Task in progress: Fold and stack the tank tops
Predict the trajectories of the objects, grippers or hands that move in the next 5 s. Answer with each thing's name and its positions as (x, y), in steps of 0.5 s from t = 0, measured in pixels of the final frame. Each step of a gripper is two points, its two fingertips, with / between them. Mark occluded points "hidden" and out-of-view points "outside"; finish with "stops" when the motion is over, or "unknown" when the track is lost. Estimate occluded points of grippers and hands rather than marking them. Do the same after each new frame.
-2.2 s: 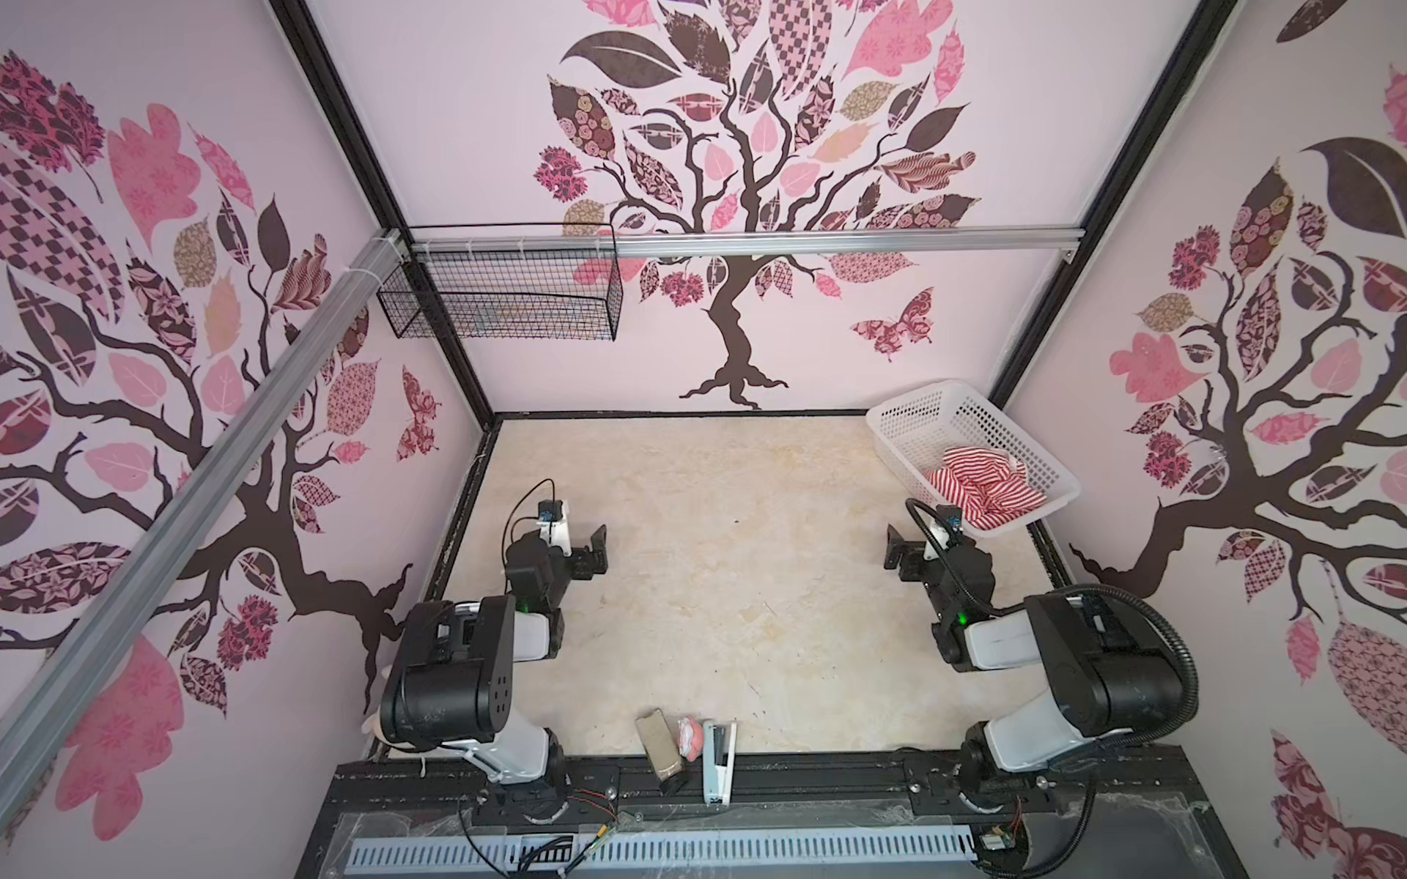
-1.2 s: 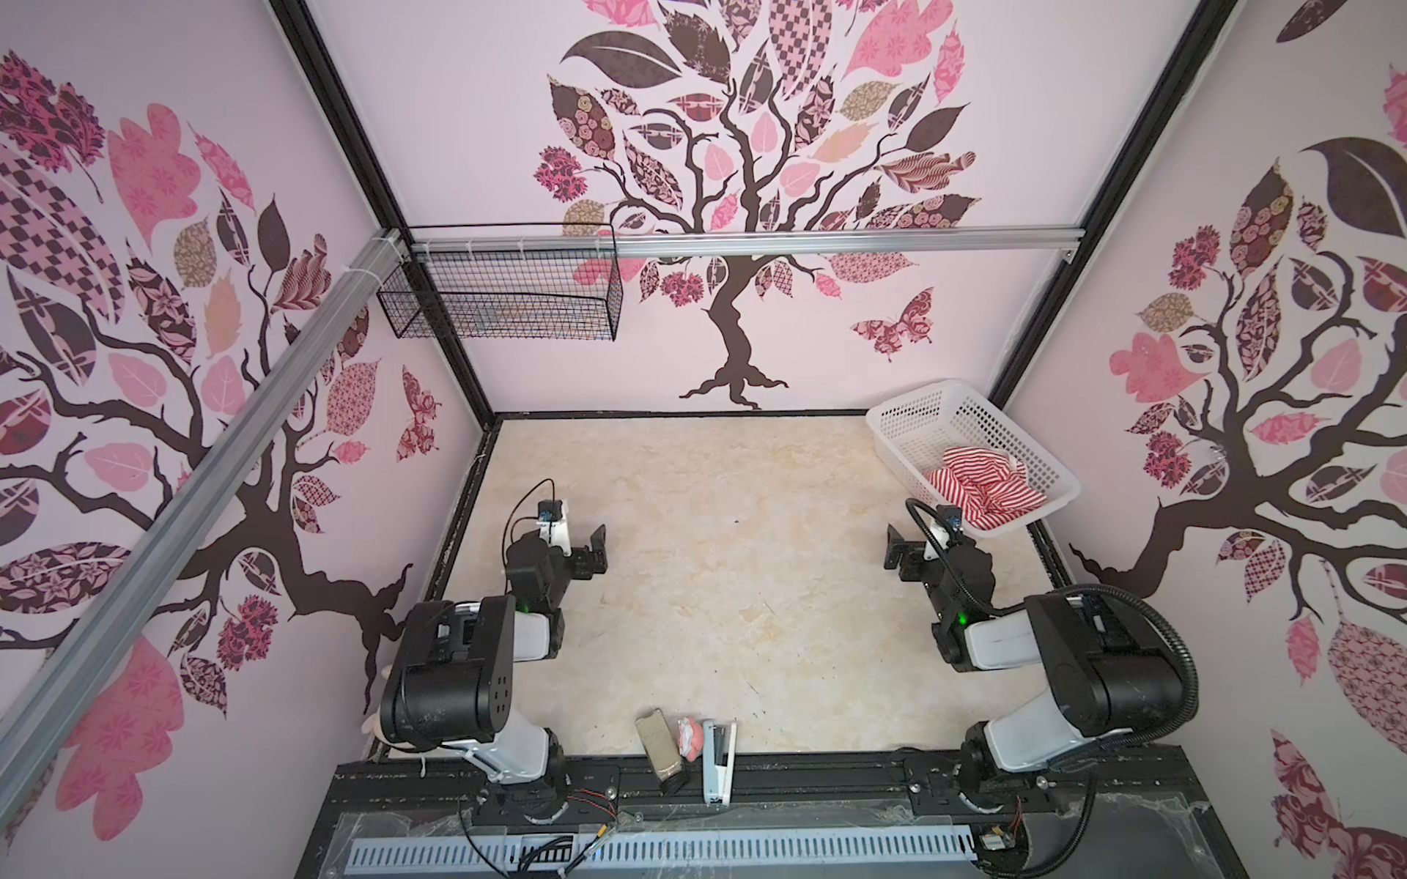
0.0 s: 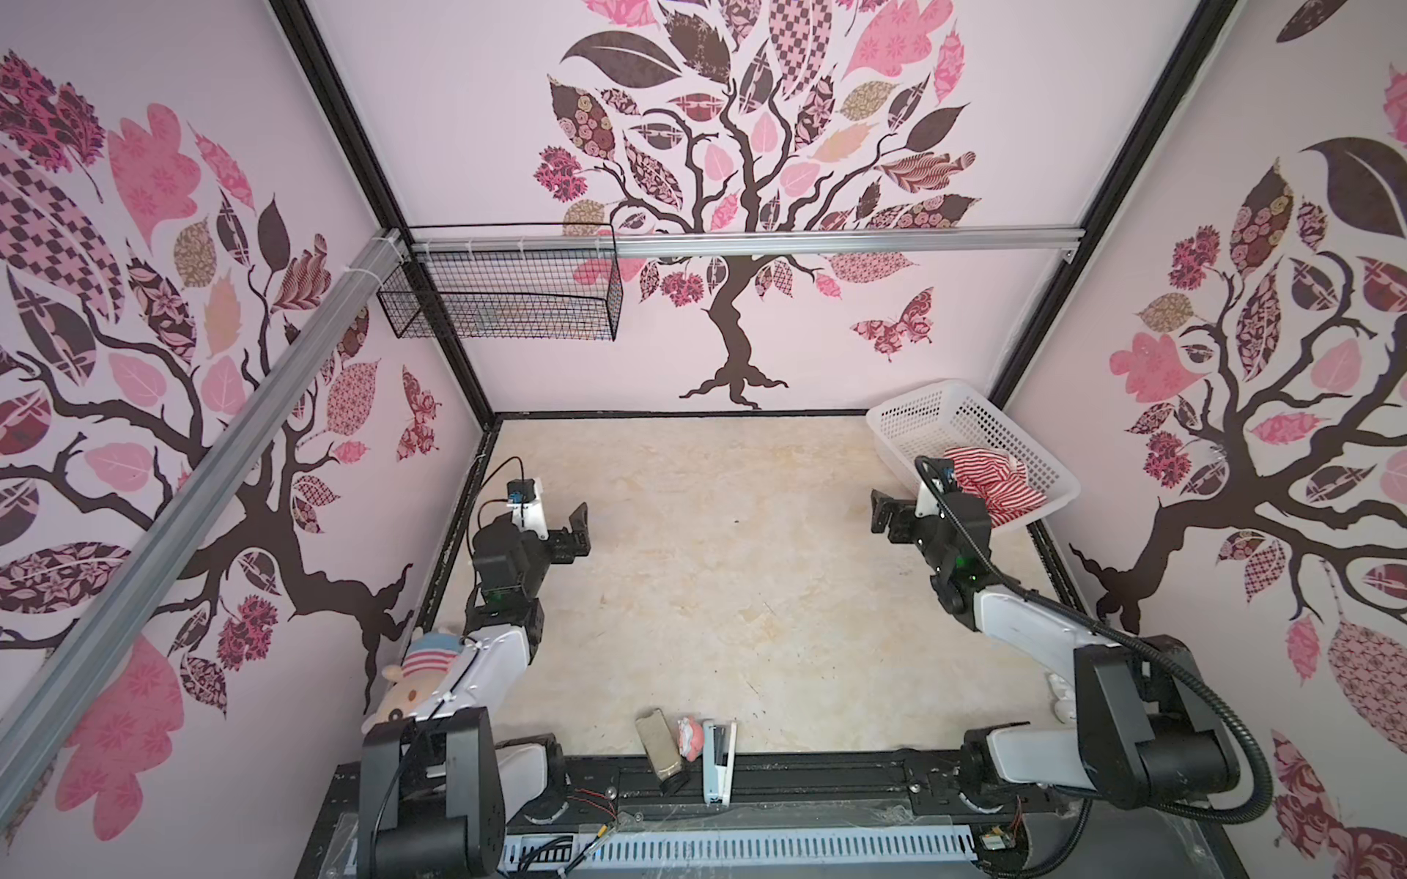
red and white striped tank top: (983, 488) (983, 488) (981, 488) (978, 484) (977, 468) (957, 449) (867, 492) (802, 505) (729, 534) (679, 561) (686, 567)
left gripper: (585, 503)/(580, 523) (591, 532)/(587, 549) (602, 554)/(595, 571) (607, 568)/(598, 583) (607, 570)/(598, 584) (604, 571)/(598, 584) (599, 567)/(592, 582) (595, 565)/(589, 580) (592, 570)/(589, 580) (595, 574)/(594, 582) (622, 578)/(617, 589)
right gripper: (873, 492)/(875, 514) (912, 425)/(897, 452) (930, 428)/(920, 447) (927, 439)/(921, 449) (959, 412)/(954, 420) (927, 374)/(923, 381) (855, 415)/(853, 422) (798, 451)/(798, 457) (759, 452)/(759, 458) (734, 466)/(733, 474) (752, 501)/(750, 515)

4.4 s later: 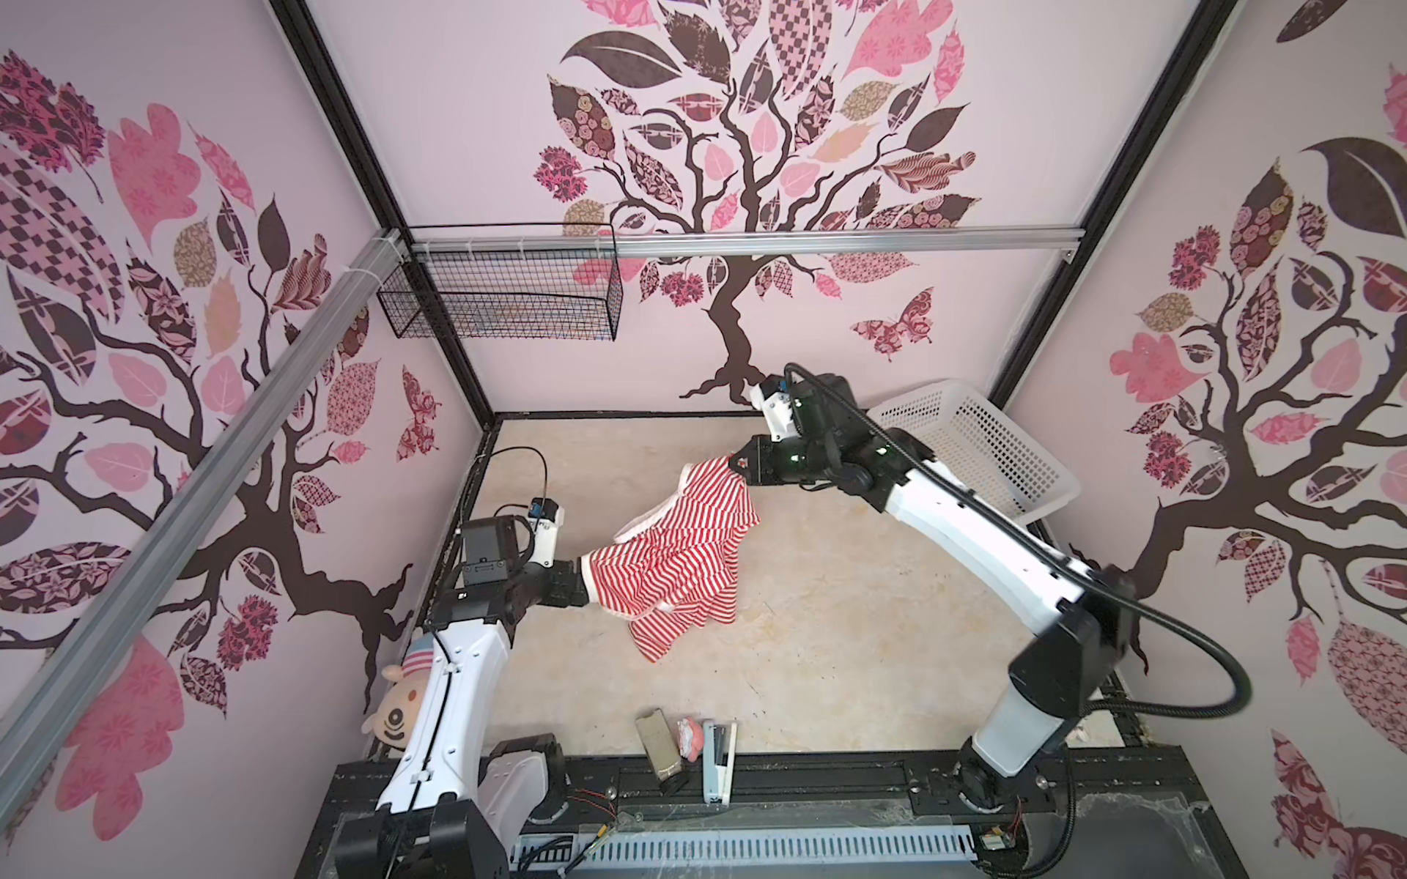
red and white striped tank top: (677, 560) (685, 566) (693, 571) (684, 569) (653, 551) (638, 543) (638, 543) (638, 543) (669, 546) (731, 557) (735, 562)
left gripper: (589, 574)/(589, 580) (617, 577)/(612, 588) (644, 580)/(635, 596) (618, 536)/(616, 543) (580, 472)/(578, 485) (593, 485)/(588, 506) (638, 553)/(629, 572) (653, 577)/(643, 593) (631, 558)/(626, 564) stops
right gripper: (730, 459)/(730, 466) (749, 494)/(746, 507) (767, 530)/(763, 547) (772, 525)/(767, 541) (765, 530)/(758, 546) (741, 545)/(733, 562) (715, 558)/(707, 577) (700, 570)/(696, 585) (742, 555)/(740, 562) (818, 523)/(818, 529) (853, 532)/(851, 542)

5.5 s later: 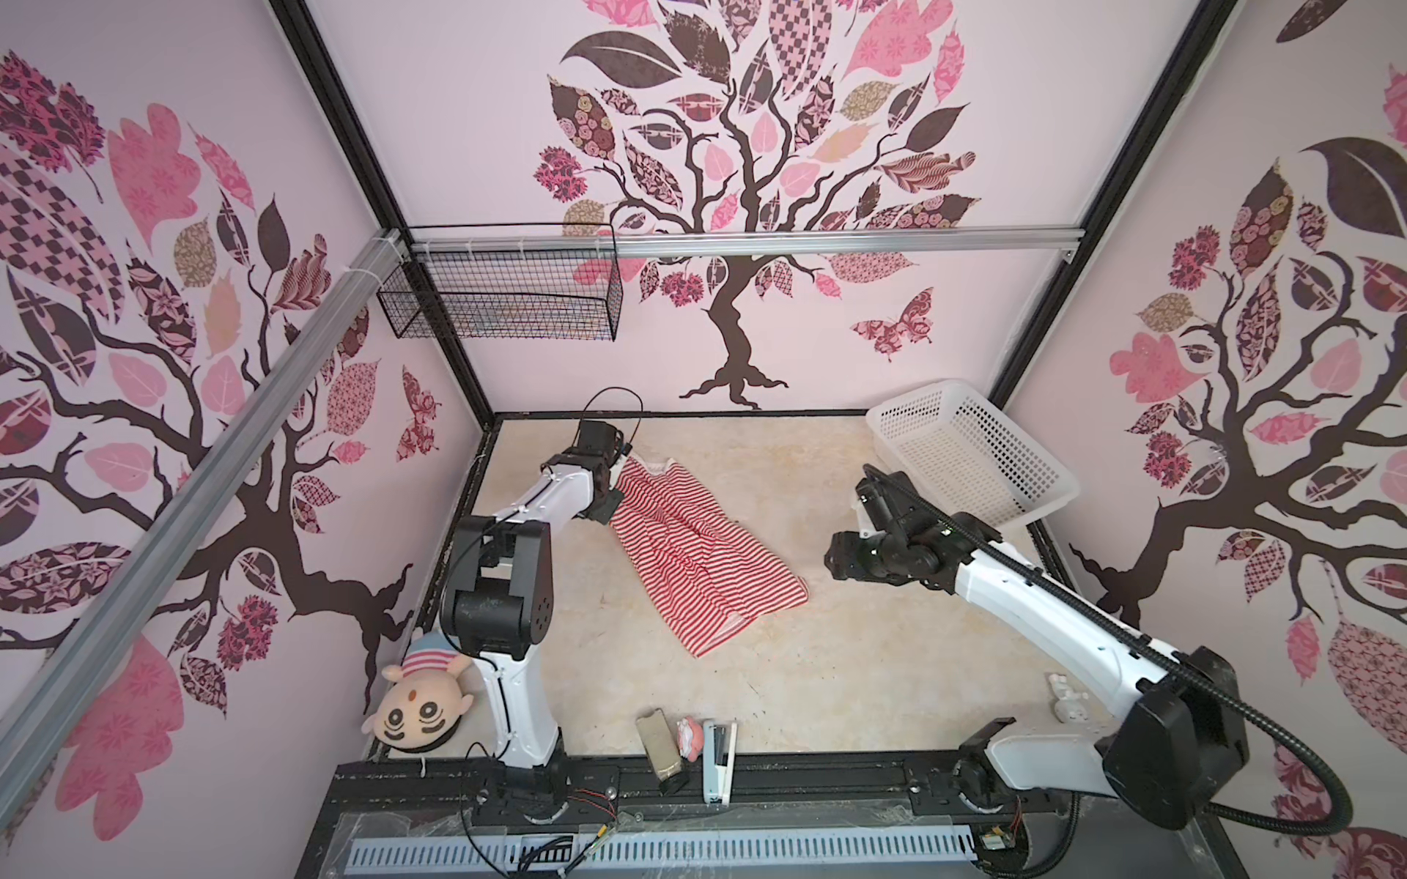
red and white striped tank top: (695, 556) (684, 547) (671, 541) stops
left gripper: (618, 503)/(611, 514) (607, 521)/(600, 532) (627, 581)/(615, 603) (636, 599)/(623, 620) (639, 602)/(624, 626) (642, 602)/(627, 626) (642, 602)/(627, 626) (642, 602)/(627, 626) (644, 602)/(628, 626) (644, 602)/(629, 626) (664, 621)/(647, 642)
right gripper: (831, 547)/(827, 565) (765, 585)/(763, 604) (727, 580)/(732, 602) (724, 597)/(730, 619) (723, 600)/(730, 622) (720, 600)/(728, 622) (714, 600)/(723, 622) (715, 601)/(724, 623) (716, 605)/(725, 626) (715, 602)/(721, 615) (716, 574)/(720, 585)

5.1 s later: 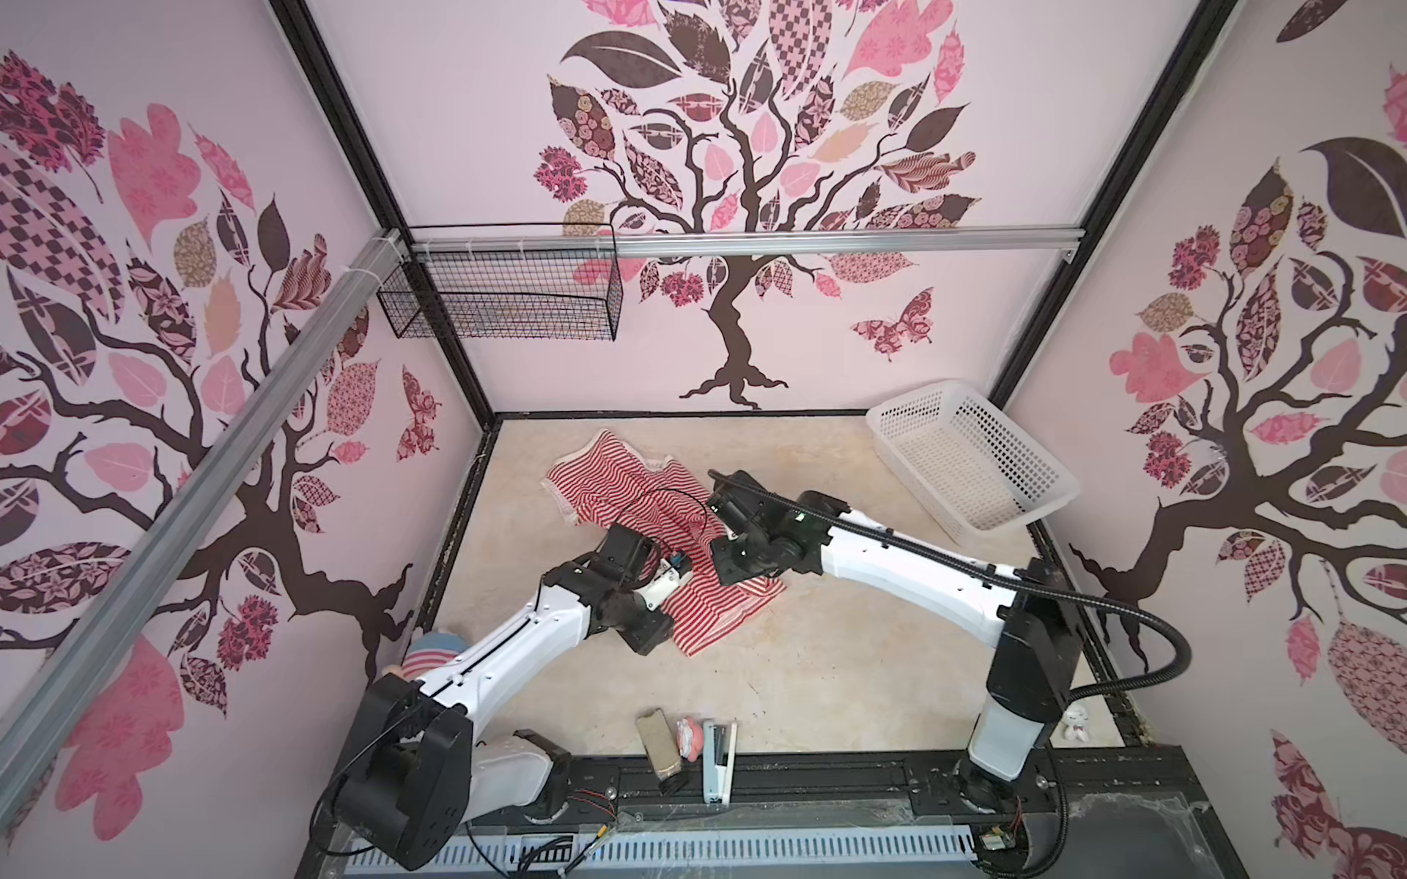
red and white striped tank top: (671, 538) (673, 536) (673, 536) (675, 536) (676, 534) (684, 528) (706, 518) (728, 488) (720, 487) (729, 458) (731, 449)
left gripper: (671, 628)/(653, 648) (697, 657)/(673, 675) (700, 668)/(674, 686) (706, 681)/(690, 690) (700, 671)/(688, 679) (683, 647)/(675, 654) (604, 543)/(599, 549) (533, 431)/(530, 438) (489, 374)/(487, 380) (562, 338)/(560, 345) (593, 400)/(591, 407)
right gripper: (717, 565)/(721, 576) (761, 534)/(763, 543) (765, 532)/(765, 541) (767, 527)/(767, 536) (771, 525)/(771, 533) (786, 510)/(787, 516) (833, 444)/(834, 450) (926, 397)/(928, 404) (970, 371)/(973, 378) (918, 339)/(920, 345) (884, 395)/(886, 401)

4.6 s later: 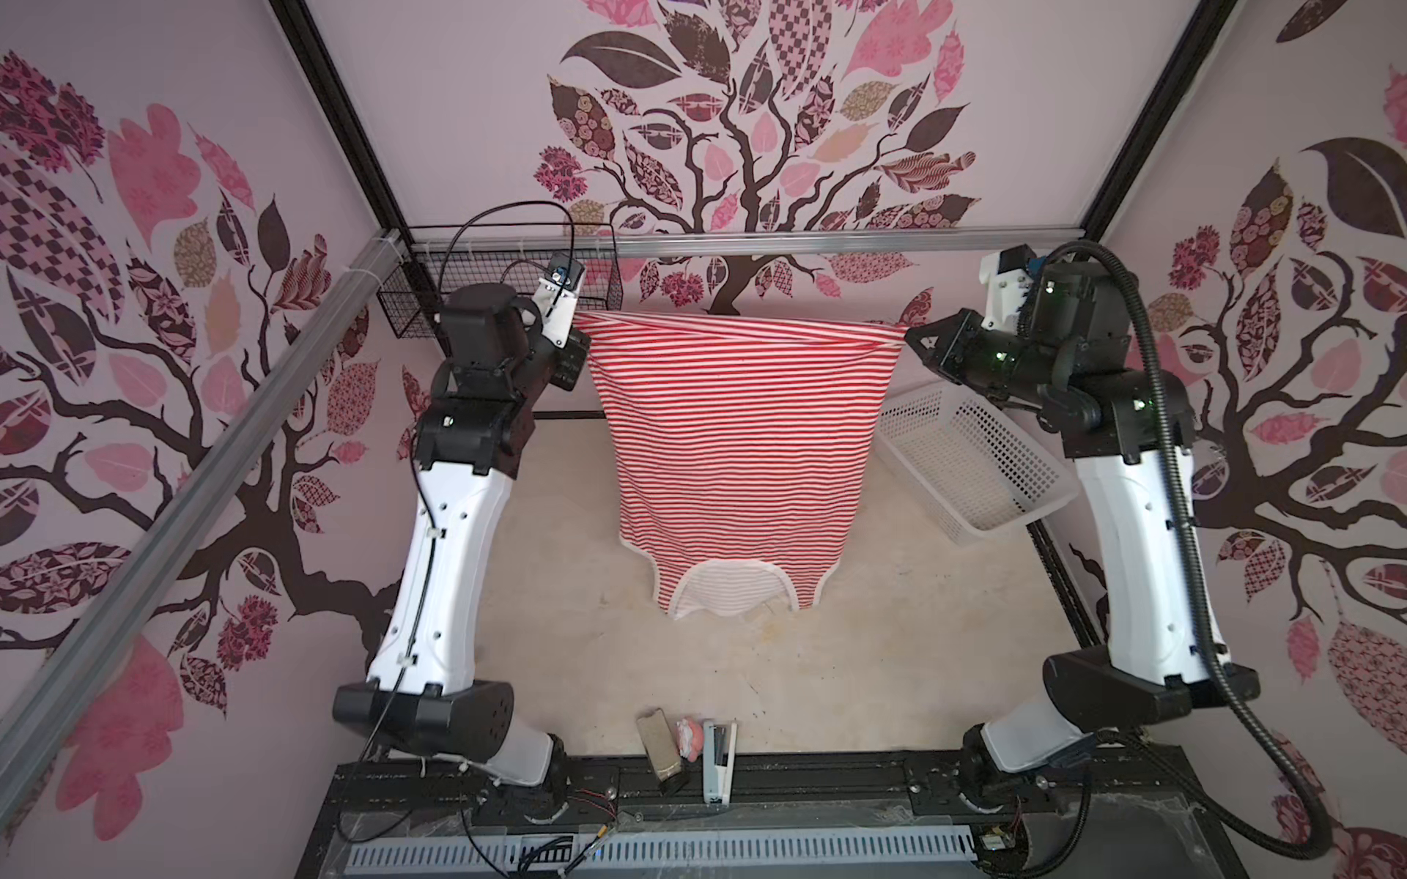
red and white striped tank top: (732, 450) (731, 448) (729, 467) (731, 504) (734, 524) (736, 536) (736, 536) (736, 541) stops
left gripper: (583, 332)/(580, 338) (596, 417)/(594, 424) (609, 520)/(607, 526) (615, 580)/(609, 590) (619, 613)/(609, 628) (620, 635)/(600, 657) (642, 618)/(627, 635) (656, 637)/(644, 649) (669, 614)/(654, 629) (684, 514)/(669, 534) (678, 471)/(669, 484)
right gripper: (904, 332)/(906, 338) (879, 411)/(881, 417) (853, 501)/(855, 507) (852, 556)/(857, 566) (858, 592)/(868, 607) (862, 600)/(882, 620) (837, 608)/(849, 621) (841, 602)/(849, 613) (835, 584)/(846, 596) (819, 592)/(836, 606) (818, 606)/(832, 617)

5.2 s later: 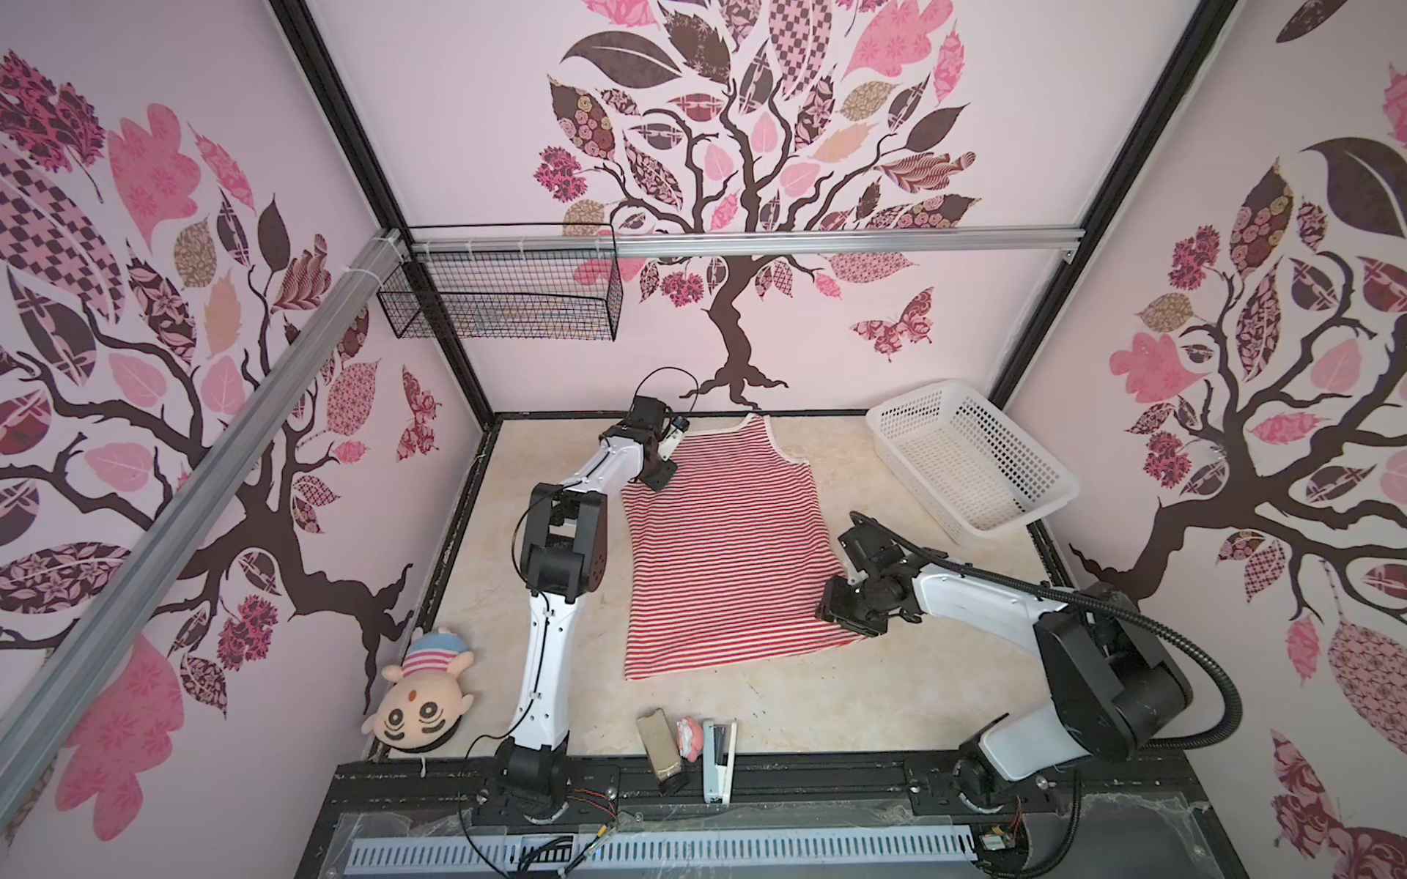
left gripper: (671, 475)/(664, 483) (653, 479)/(646, 488) (600, 516)/(594, 527) (602, 527)/(592, 551) (614, 474)/(606, 496) (622, 490)/(618, 501) (613, 532)/(609, 543) (622, 545)/(611, 567) (616, 508)/(606, 529) (609, 532)/(603, 546) (599, 573)/(592, 588)
right gripper: (820, 609)/(829, 617) (822, 591)/(829, 600) (818, 556)/(824, 565) (827, 519)/(842, 529) (802, 559)/(813, 570) (801, 558)/(808, 567) (818, 525)/(824, 532) (820, 523)/(828, 532) (781, 609)/(791, 621) (803, 633)/(810, 640) (833, 631)/(840, 638)

